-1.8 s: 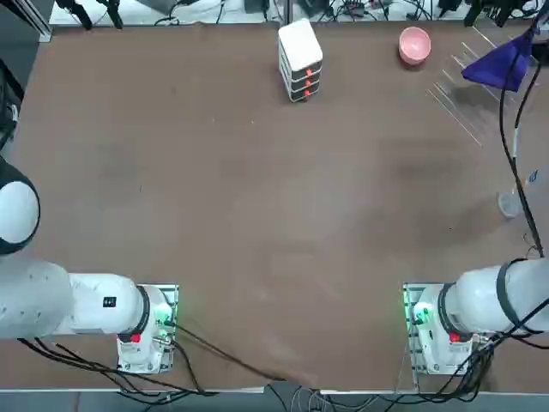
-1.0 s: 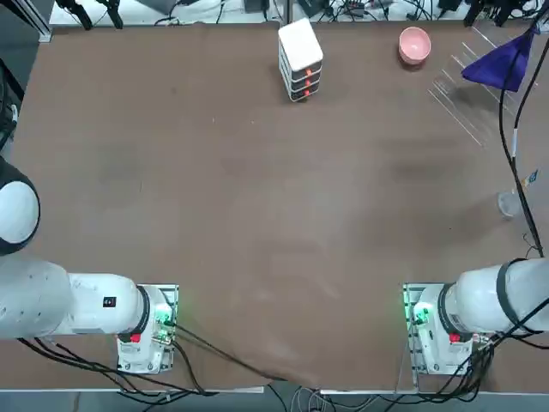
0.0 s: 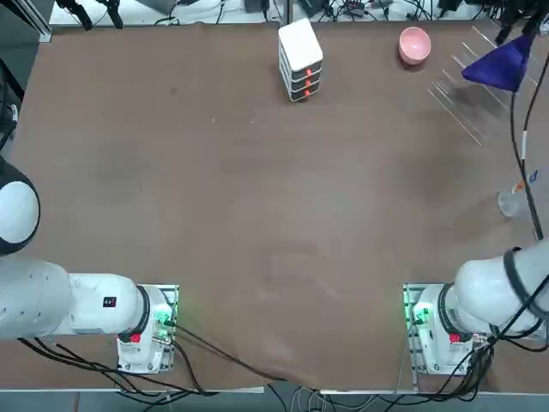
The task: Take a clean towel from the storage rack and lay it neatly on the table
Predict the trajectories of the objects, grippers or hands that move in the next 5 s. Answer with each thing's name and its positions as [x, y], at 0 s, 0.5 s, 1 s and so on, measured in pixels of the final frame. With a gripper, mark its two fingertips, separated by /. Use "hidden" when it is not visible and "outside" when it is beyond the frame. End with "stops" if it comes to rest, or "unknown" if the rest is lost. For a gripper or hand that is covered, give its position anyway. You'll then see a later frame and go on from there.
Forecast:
purple towel: [503, 66] [503, 66] [503, 66] [503, 66] [504, 65] [504, 65] [503, 64] [503, 62] [503, 60] [483, 63] [427, 77]
right gripper: [498, 44]/[524, 42] [516, 36]/[538, 36] [521, 38]/[539, 38] [525, 37]/[537, 39] [528, 36]/[533, 39] [529, 36]/[532, 39] [529, 33]/[532, 36] [530, 28]/[532, 31] [528, 23]/[531, 26] [499, 26]/[503, 27] [440, 41]/[443, 42]

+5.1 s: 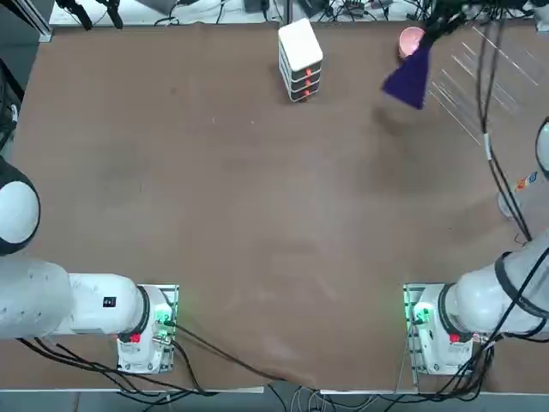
purple towel: [410, 81] [399, 101] [387, 115] [380, 126] [377, 139] [378, 140] [383, 135] [385, 132] stops
right gripper: [423, 45]/[426, 47] [406, 69]/[410, 71] [392, 86]/[395, 88] [387, 101]/[391, 102] [391, 118]/[395, 120] [395, 121]/[398, 123] [399, 114]/[402, 116] [399, 103]/[411, 110] [405, 92]/[423, 103] [407, 92]/[424, 103] [403, 98]/[417, 108]

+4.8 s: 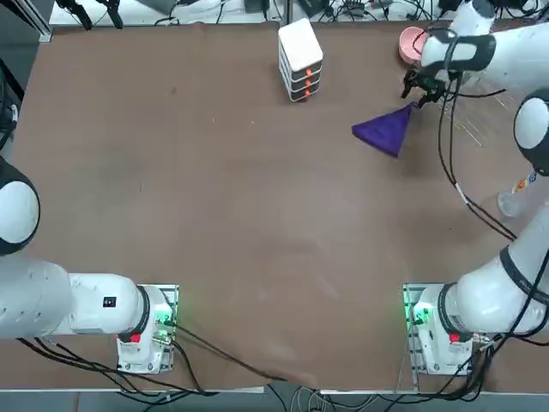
purple towel: [386, 131] [386, 131] [386, 131] [386, 131] [385, 132] [385, 133] [384, 134] [382, 136] [377, 142] [378, 145] [380, 147]
right gripper: [403, 97]/[419, 107] [402, 99]/[416, 108] [401, 102]/[413, 109] [401, 105]/[410, 110] [404, 108]/[407, 111] [397, 116]/[400, 118] [390, 124]/[393, 125] [382, 135]/[386, 136] [375, 155]/[378, 156] [369, 139]/[380, 142] [364, 122]/[381, 128]

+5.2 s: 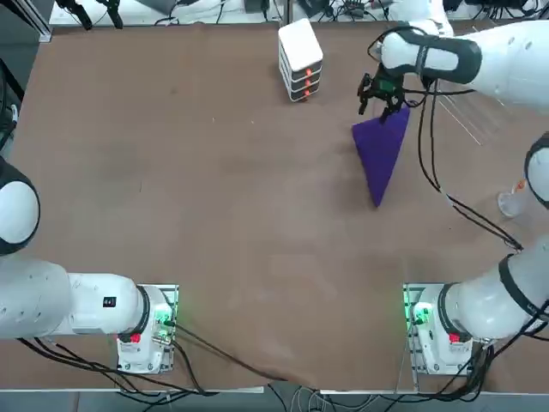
right gripper: [361, 113]/[382, 121] [353, 112]/[370, 118] [350, 121]/[364, 125] [350, 126]/[360, 129] [351, 128]/[359, 130] [353, 130]/[357, 131] [353, 130]/[356, 131] [354, 131]/[357, 132] [355, 131]/[358, 132] stops

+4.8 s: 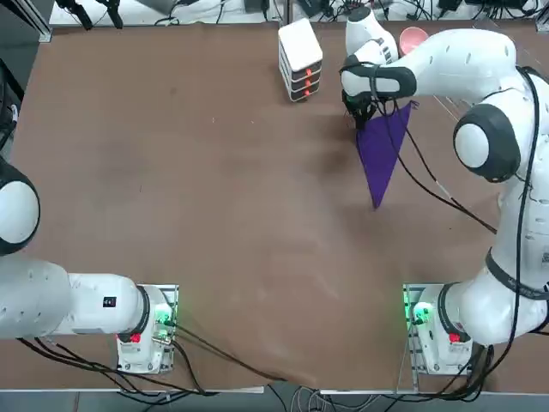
purple towel: [381, 148] [381, 148] [380, 148] [382, 149] [386, 150] [389, 151] [395, 157] stops
right gripper: [359, 129]/[361, 130] [359, 129]/[361, 130] [359, 129]/[361, 130] [371, 131]/[374, 132] [396, 136]/[399, 136] [422, 140]/[425, 141] [440, 161]/[443, 161] [442, 165]/[445, 165] [439, 158]/[453, 156] [434, 140]/[458, 139] [433, 91]/[461, 93]

